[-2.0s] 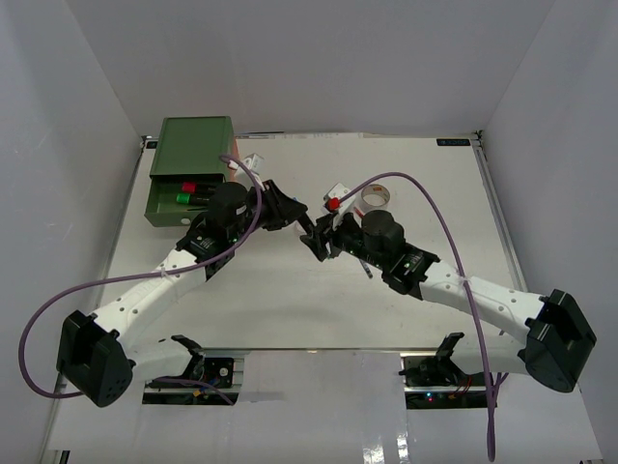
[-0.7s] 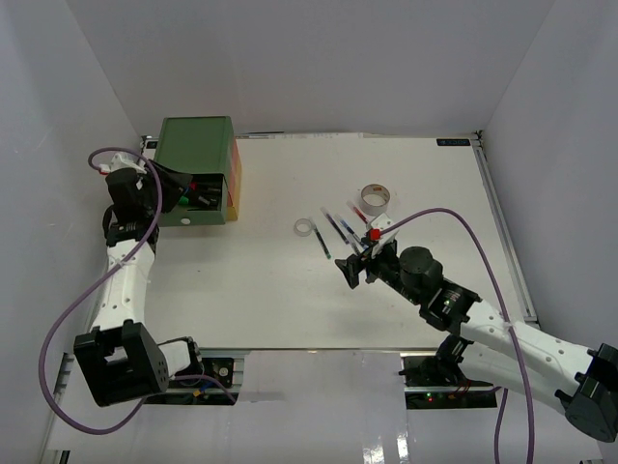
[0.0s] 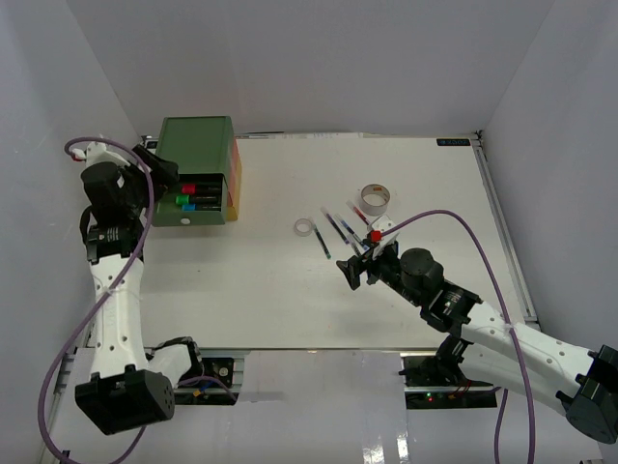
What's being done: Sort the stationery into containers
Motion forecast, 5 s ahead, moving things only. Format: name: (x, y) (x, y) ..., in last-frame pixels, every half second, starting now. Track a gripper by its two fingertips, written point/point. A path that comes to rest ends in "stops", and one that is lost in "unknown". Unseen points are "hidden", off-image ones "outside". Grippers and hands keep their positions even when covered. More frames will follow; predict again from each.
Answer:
blue-capped black marker: (201, 207) (201, 207) (202, 204) (202, 203) (202, 198) (202, 190) hidden hidden hidden hidden hidden
green drawer: (186, 201) (186, 201) (187, 198) (187, 197) (187, 192) (189, 184) (190, 176) stops
robot's left gripper: (150, 182)/(174, 164) (172, 230)/(195, 217) (177, 220)/(196, 211) (181, 222)/(199, 214) (184, 217)/(199, 211) (184, 202)/(199, 195) (185, 190)/(201, 183) (185, 187)/(202, 179) (183, 202)/(200, 191) (194, 227)/(201, 215) (194, 217)/(199, 207)
robot's right gripper: (337, 261)/(362, 240) (337, 263)/(362, 242) (337, 268)/(361, 247) (337, 268)/(361, 247) (337, 268)/(361, 247) (337, 269)/(361, 248) (337, 269)/(361, 248) (336, 270)/(360, 249) (336, 271)/(359, 249) (336, 279)/(357, 256) (335, 280)/(355, 256)

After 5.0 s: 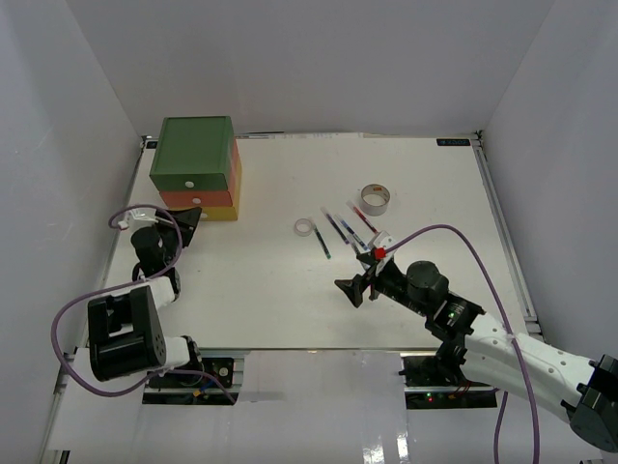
orange drawer: (199, 189) (199, 189) (199, 189) (199, 189) (199, 189) (198, 196) (198, 203) (199, 208) (200, 212) stops
robot's left gripper: (194, 217)/(199, 208) (193, 210)/(197, 201) (193, 205)/(198, 195) (195, 204)/(199, 196) (196, 201)/(198, 197) (196, 207)/(198, 203) (197, 220)/(199, 216) (199, 228)/(201, 224) (201, 233)/(203, 230) (203, 248)/(210, 234) (208, 251)/(223, 234)
robot's right gripper: (335, 280)/(355, 256) (335, 280)/(355, 256) (335, 280)/(355, 257) (334, 281)/(355, 257) (334, 281)/(355, 257) (334, 281)/(355, 257) (334, 281)/(354, 257) (333, 281)/(353, 257) (333, 281)/(353, 257) (332, 283)/(352, 260) (345, 268)/(373, 255)

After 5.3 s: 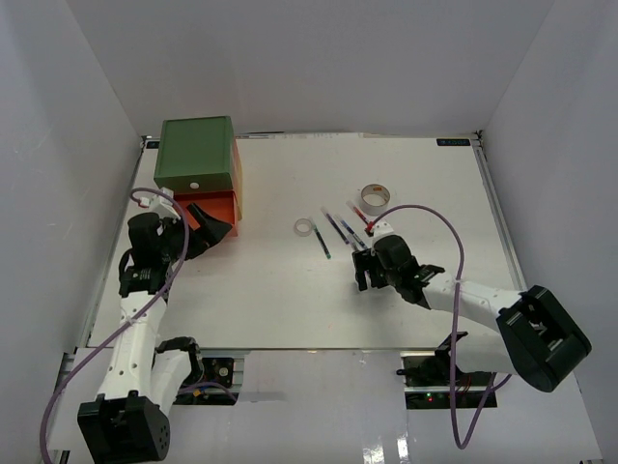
black pen: (361, 260) (361, 260) (360, 255) (340, 247) (335, 245) (315, 235) (257, 213) (208, 205) (205, 207) (210, 212) (210, 217)
blue pen: (351, 231) (351, 231) (362, 221) (362, 220) (362, 220) (362, 220) (362, 220) (362, 220) (362, 220) (362, 220) hidden
robot's left gripper: (209, 237)/(229, 225) (223, 232)/(247, 223) (264, 234)/(288, 227) (310, 228)/(332, 223) (329, 230)/(335, 228) (330, 224)/(333, 223) (237, 190)/(239, 188) (195, 198)/(197, 195) (197, 208)/(205, 193) (182, 210)/(197, 186) (183, 200)/(207, 183)
robot's right gripper: (356, 276)/(381, 268) (364, 269)/(371, 267) (364, 267)/(366, 266) (343, 253)/(344, 252) (337, 252)/(338, 251) (329, 257)/(347, 244) (333, 259)/(357, 244) (335, 260)/(359, 245) (337, 261)/(362, 246) (335, 262)/(360, 247) (325, 259)/(348, 244)

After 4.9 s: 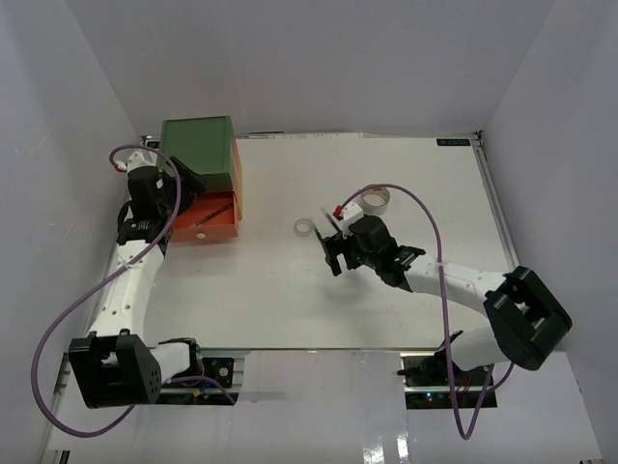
green pen: (321, 240) (321, 240) (323, 241) (332, 237) (324, 236) (322, 235) (304, 230) (227, 202) (207, 212) (210, 218) (210, 218)
small clear tape roll: (303, 227) (303, 227) (262, 246) (257, 247) stops
robot's left gripper: (181, 198)/(203, 179) (189, 210)/(215, 197) (219, 216)/(244, 206) (275, 223)/(297, 214) (313, 226)/(330, 221) (325, 228)/(328, 227) (305, 218)/(307, 217) (214, 191)/(216, 189) (202, 209)/(206, 199) (195, 215)/(208, 190) (186, 198)/(209, 182)
robot's right gripper: (326, 259)/(352, 243) (320, 251)/(333, 243) (329, 248)/(330, 248) (335, 244)/(337, 243) (328, 244)/(329, 244) (327, 245)/(329, 243) (319, 249)/(343, 233) (328, 254)/(353, 238) (332, 255)/(358, 239) (337, 249)/(365, 236) (336, 239)/(353, 230)

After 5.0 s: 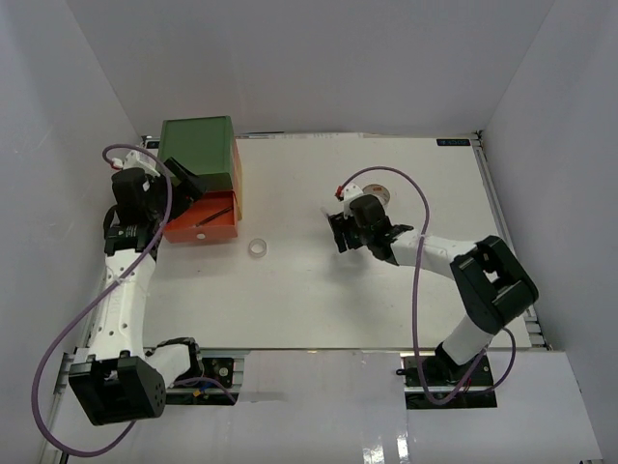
purple pen: (335, 225) (336, 226) (333, 232) (329, 232) (329, 231) (311, 228) (251, 211) (212, 210) (197, 218) stops
robot's left gripper: (185, 199)/(207, 181) (211, 206)/(235, 196) (269, 221)/(292, 213) (315, 230)/(335, 224) (326, 224)/(330, 223) (324, 220)/(326, 219) (250, 198)/(251, 197) (205, 205)/(208, 200) (198, 215)/(208, 192) (198, 210)/(219, 196) (204, 214)/(227, 202)
robot's right gripper: (336, 238)/(355, 229) (338, 236)/(343, 234) (340, 241)/(342, 240) (334, 239)/(336, 238) (332, 240)/(333, 239) (325, 244)/(343, 233) (332, 243)/(357, 230) (338, 245)/(364, 232) (349, 239)/(377, 228) (365, 232)/(392, 226) (359, 237)/(386, 230)

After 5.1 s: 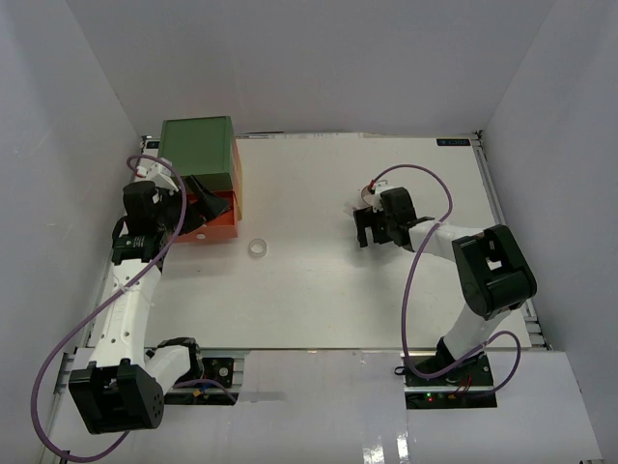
blue pen: (362, 220) (362, 220) (361, 221) (355, 225) (341, 233) (319, 229) (314, 229) (310, 228) (294, 225) (237, 212) (208, 212)
robot's left gripper: (204, 214)/(226, 202) (204, 214)/(226, 202) (206, 214)/(228, 202) (214, 215)/(235, 203) (257, 224)/(278, 214) (294, 237)/(315, 228) (307, 228)/(316, 224) (311, 220)/(314, 219) (303, 221)/(304, 219) (221, 198)/(222, 196) (200, 210)/(203, 202)
robot's right gripper: (358, 238)/(385, 230) (348, 243)/(375, 236) (347, 245)/(370, 238) (355, 239)/(361, 237) (351, 246)/(353, 245) (325, 240)/(327, 239) (321, 241)/(322, 240) (318, 241)/(320, 240) (311, 250)/(333, 234) (322, 251)/(347, 236) (330, 250)/(356, 235)

